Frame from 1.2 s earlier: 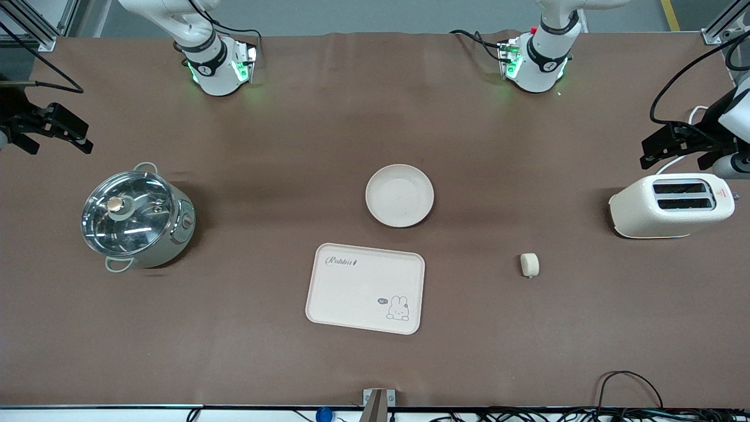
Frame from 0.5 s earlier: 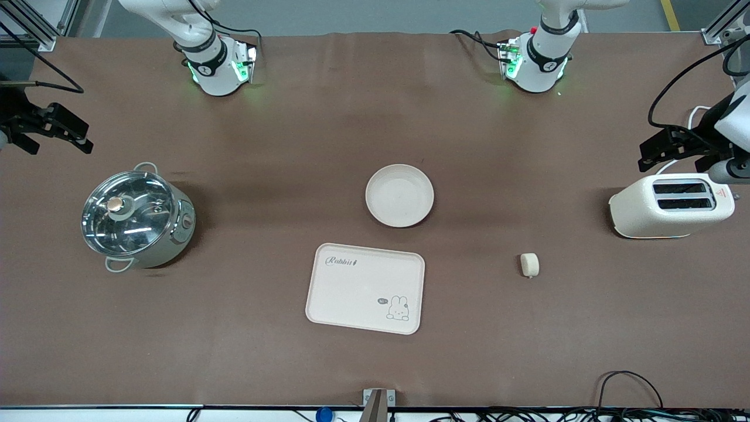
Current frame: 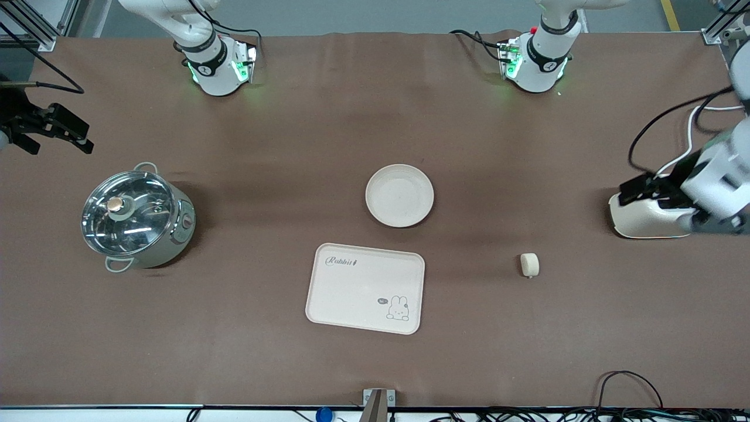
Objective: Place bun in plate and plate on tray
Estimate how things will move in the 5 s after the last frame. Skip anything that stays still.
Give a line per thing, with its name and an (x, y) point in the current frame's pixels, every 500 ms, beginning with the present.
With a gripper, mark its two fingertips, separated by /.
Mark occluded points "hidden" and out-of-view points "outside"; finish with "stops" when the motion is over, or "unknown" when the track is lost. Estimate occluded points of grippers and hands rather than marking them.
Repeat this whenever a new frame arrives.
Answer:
robot's left gripper: (620, 204)/(666, 205) (531, 270)/(566, 272) (509, 274)/(540, 276) (504, 264)/(533, 266) (510, 264)/(522, 265) (493, 251)/(499, 251) (422, 209)/(429, 207) (401, 204)/(409, 201) (394, 214)/(417, 204) (420, 225)/(449, 210) (505, 255)/(539, 244)
robot's right gripper: (40, 151)/(90, 150) (60, 164)/(107, 163) (62, 166)/(109, 165) (69, 163)/(114, 162) (70, 164)/(114, 163) (107, 183)/(146, 180) (190, 209)/(220, 205) (269, 207)/(297, 208) (306, 198)/(332, 199) (344, 190)/(363, 191) (356, 191)/(369, 192)

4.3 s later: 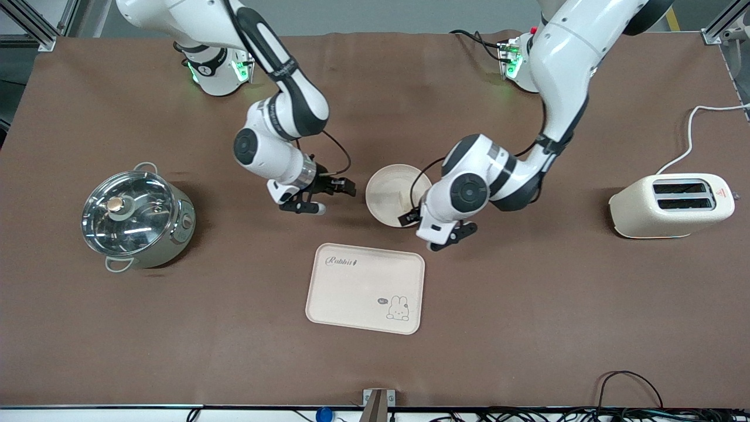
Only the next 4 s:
small white bun: hidden hidden hidden (412, 213) (392, 271) (387, 294) stops
round cream plate: (400, 196) (400, 197) (400, 198) (403, 203) (381, 259) (376, 282) stops
robot's left gripper: (406, 219)/(433, 205) (472, 246)/(504, 233) (579, 241)/(618, 231) (618, 189)/(664, 180) (622, 176)/(670, 171) (629, 171)/(678, 169) (638, 160)/(685, 157) (635, 166)/(682, 164) (641, 168)/(686, 165)
robot's right gripper: (334, 192)/(355, 193) (352, 190)/(367, 191) (362, 192)/(370, 192) (372, 197)/(373, 197) (349, 252)/(350, 252) (342, 276)/(345, 277) (294, 287)/(317, 288) (171, 282)/(207, 282) (95, 244)/(137, 243)

